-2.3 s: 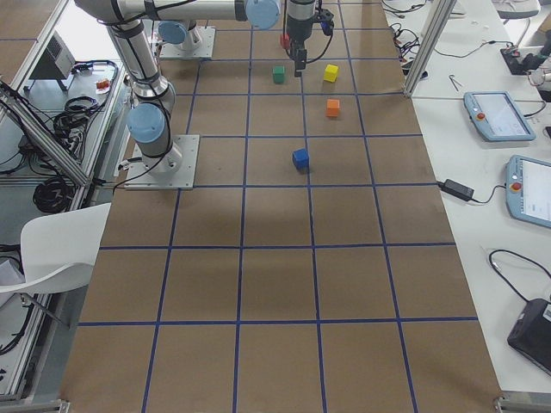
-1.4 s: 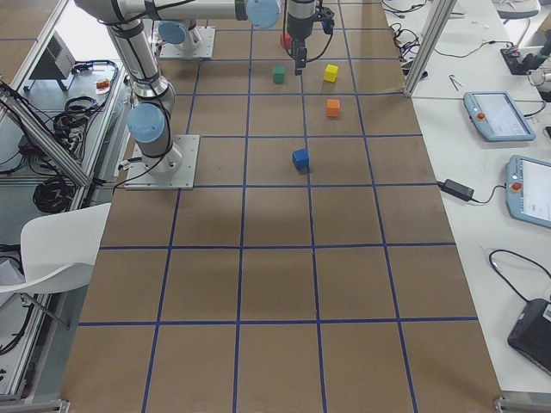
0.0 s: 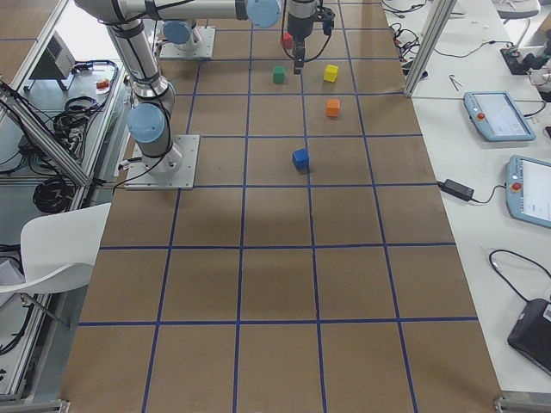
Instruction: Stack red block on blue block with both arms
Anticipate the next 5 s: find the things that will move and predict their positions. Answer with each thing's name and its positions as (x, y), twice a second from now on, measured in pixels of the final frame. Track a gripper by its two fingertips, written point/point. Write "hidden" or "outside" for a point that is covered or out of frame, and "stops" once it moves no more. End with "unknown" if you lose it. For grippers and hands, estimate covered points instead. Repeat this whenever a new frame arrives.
red block: (287, 40) (287, 40) (287, 40) (287, 40) (287, 40) hidden hidden hidden (315, 79) (309, 88) (305, 92)
left gripper: (285, 15)/(285, 9) (284, 23)/(284, 16) (284, 30)/(284, 24) (285, 36)/(285, 30) (286, 41)/(286, 36) (290, 39)/(290, 34) (297, 46)/(298, 40) (304, 63)/(306, 57) (310, 80)/(314, 74) (305, 91)/(310, 85) (302, 83)/(307, 77)

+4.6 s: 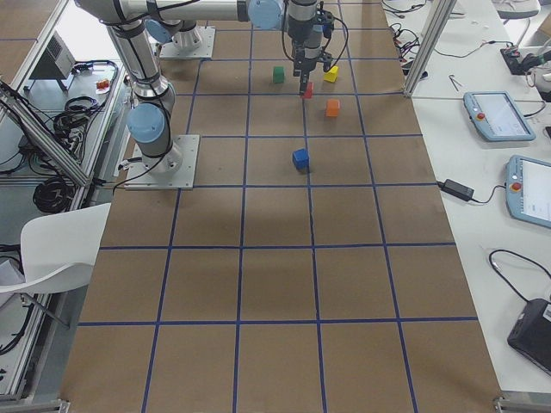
left gripper: (303, 93)/(308, 87) (301, 79)/(306, 73) (299, 63)/(303, 56) (296, 42)/(298, 36) (292, 21)/(293, 15) (288, 9)/(288, 4) (286, 7)/(286, 1) (284, 8)/(285, 3) stops
right gripper: (296, 77)/(296, 68) (296, 77)/(296, 68) (297, 78)/(297, 69) (300, 82)/(300, 74) (303, 86)/(303, 78) (303, 90)/(303, 83) (302, 94)/(303, 87) (301, 97)/(302, 90) (304, 94)/(304, 88) (306, 91)/(307, 85) (307, 100)/(306, 93)

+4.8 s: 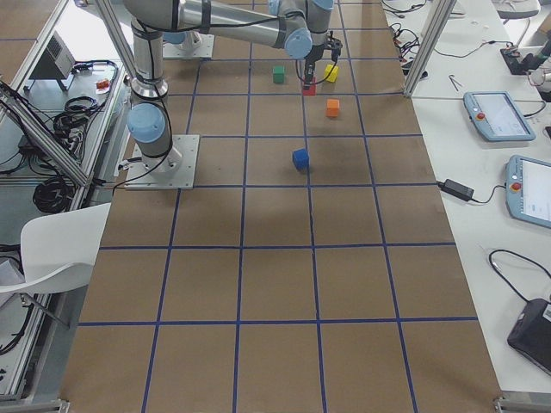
red block: (308, 87) (305, 109) (303, 130) (301, 142) (301, 145) (301, 147) stops
right gripper: (307, 89)/(308, 83) (306, 112)/(304, 105) (305, 134)/(300, 126) (305, 145)/(298, 137) (304, 148)/(298, 140) (304, 150)/(298, 142) (304, 152)/(297, 143) (305, 153)/(296, 142) (308, 140)/(299, 128) (314, 119)/(304, 106) (318, 100)/(308, 86)

